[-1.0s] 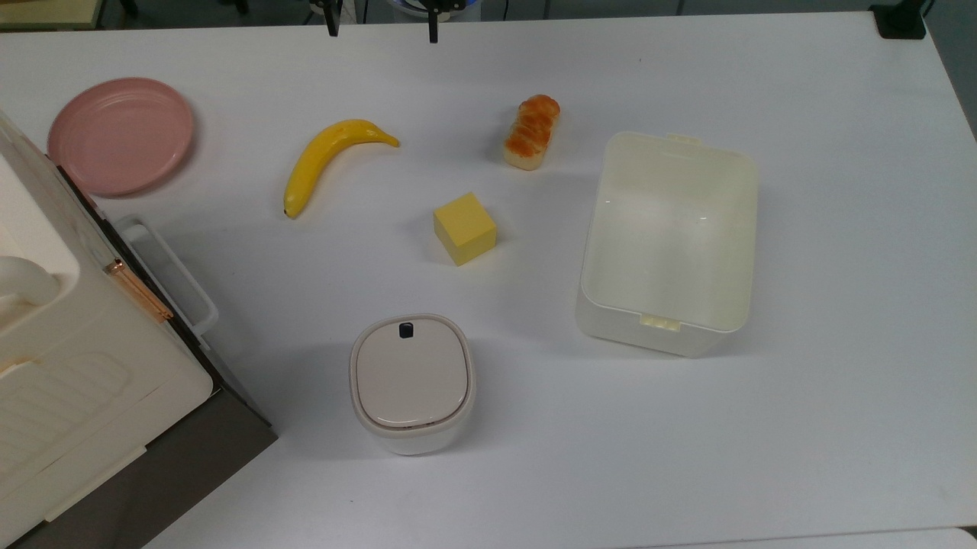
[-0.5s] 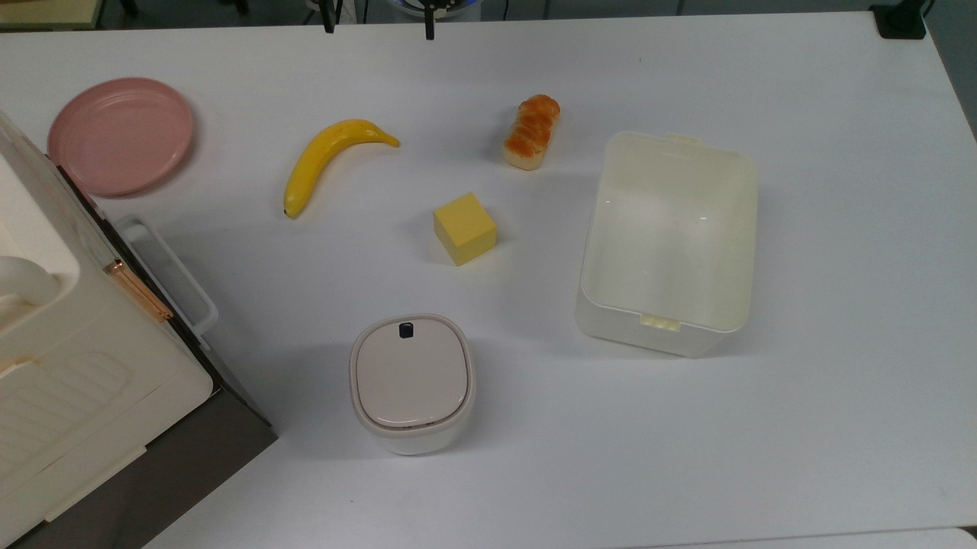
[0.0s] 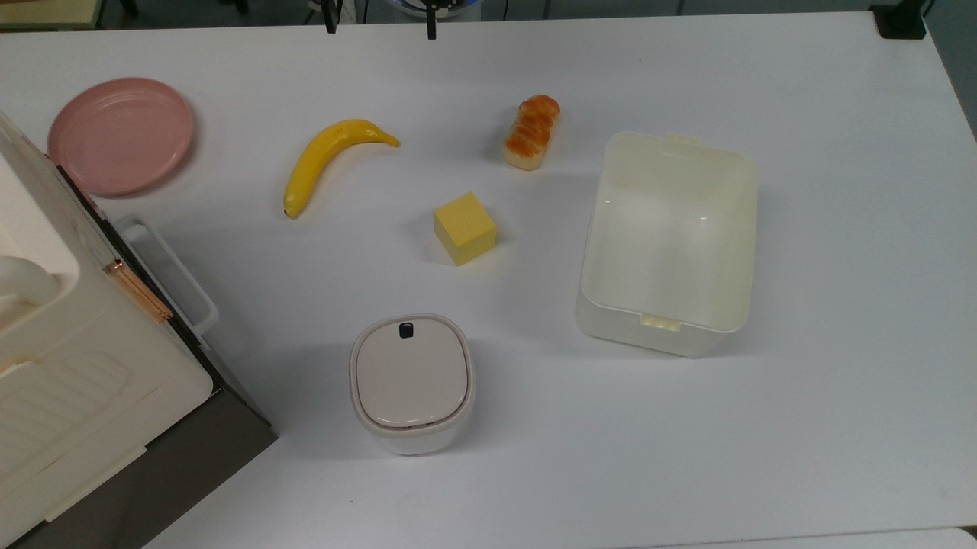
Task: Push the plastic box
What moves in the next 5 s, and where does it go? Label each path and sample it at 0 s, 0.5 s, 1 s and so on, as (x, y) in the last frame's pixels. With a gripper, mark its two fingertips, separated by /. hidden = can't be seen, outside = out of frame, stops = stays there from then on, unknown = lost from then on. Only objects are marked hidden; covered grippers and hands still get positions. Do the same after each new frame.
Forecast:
gripper: (338, 26)/(427, 32) (329, 41)/(417, 46) (328, 48)/(416, 48) (325, 54)/(413, 47) (390, 96)/(472, 84) (462, 127)/(539, 111) (471, 142)/(534, 106) (461, 186)/(503, 136) (522, 201)/(558, 152) (576, 214)/(613, 171) (527, 172)/(578, 134)

